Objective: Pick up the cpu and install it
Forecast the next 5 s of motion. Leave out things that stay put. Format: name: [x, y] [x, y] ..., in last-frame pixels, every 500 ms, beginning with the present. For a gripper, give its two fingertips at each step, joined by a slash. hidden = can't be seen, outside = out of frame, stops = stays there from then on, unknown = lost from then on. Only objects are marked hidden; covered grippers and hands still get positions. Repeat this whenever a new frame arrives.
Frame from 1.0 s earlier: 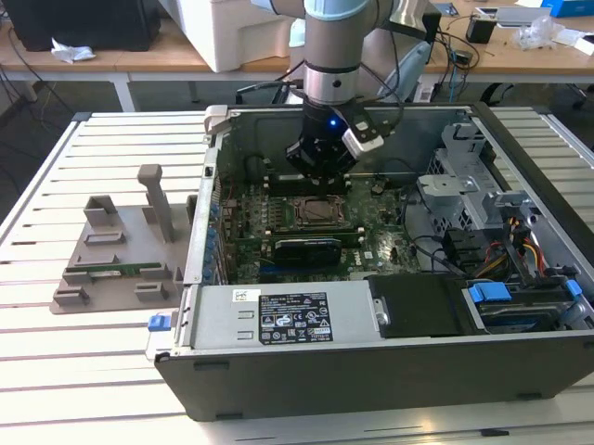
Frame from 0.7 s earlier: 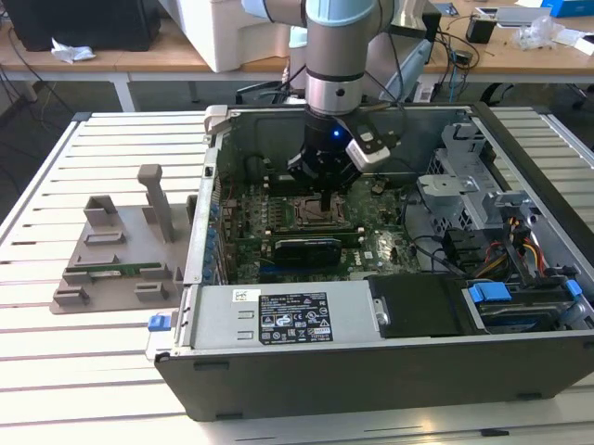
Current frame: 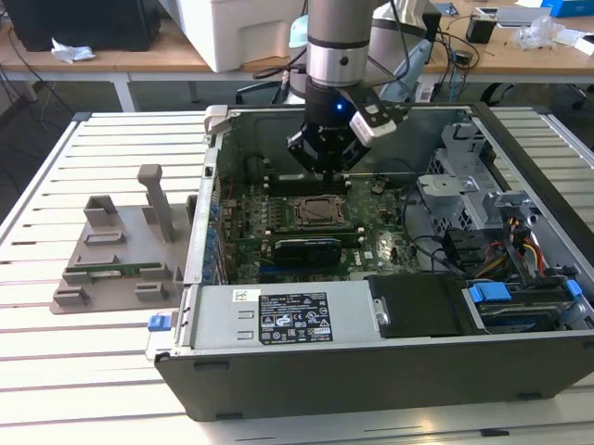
gripper: [325, 192]/[325, 192] [327, 180]/[326, 180] [327, 179]/[326, 179] [327, 179]/[326, 179] [327, 179]/[326, 179] [329, 191]/[328, 191] [329, 197]/[328, 197] [328, 204]/[327, 204] [327, 211]/[327, 211] [322, 216]/[322, 216] [312, 222]/[312, 222]

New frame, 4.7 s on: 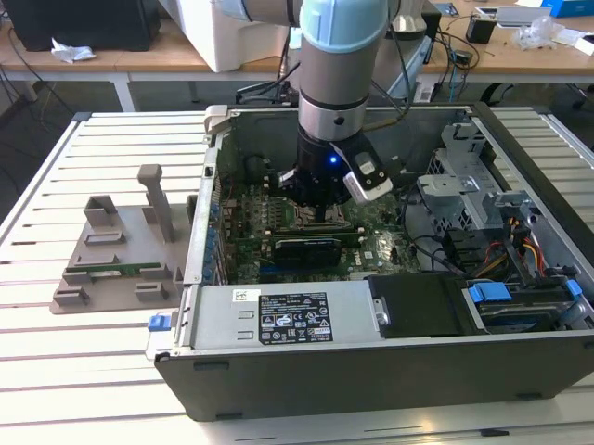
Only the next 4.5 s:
metal CPU socket lever: [291, 214] [291, 214] [291, 214] [291, 214] [291, 214] [291, 214] [291, 214] [294, 213] [300, 212] [309, 213]
gripper: [318, 218]/[318, 218] [308, 225]/[307, 225] [300, 228]/[299, 228] [293, 228]/[293, 228] [290, 226]/[290, 226] [290, 224]/[290, 224] [290, 224]/[290, 224] [294, 220]/[293, 220] [301, 219]/[300, 219] [314, 213]/[313, 213]

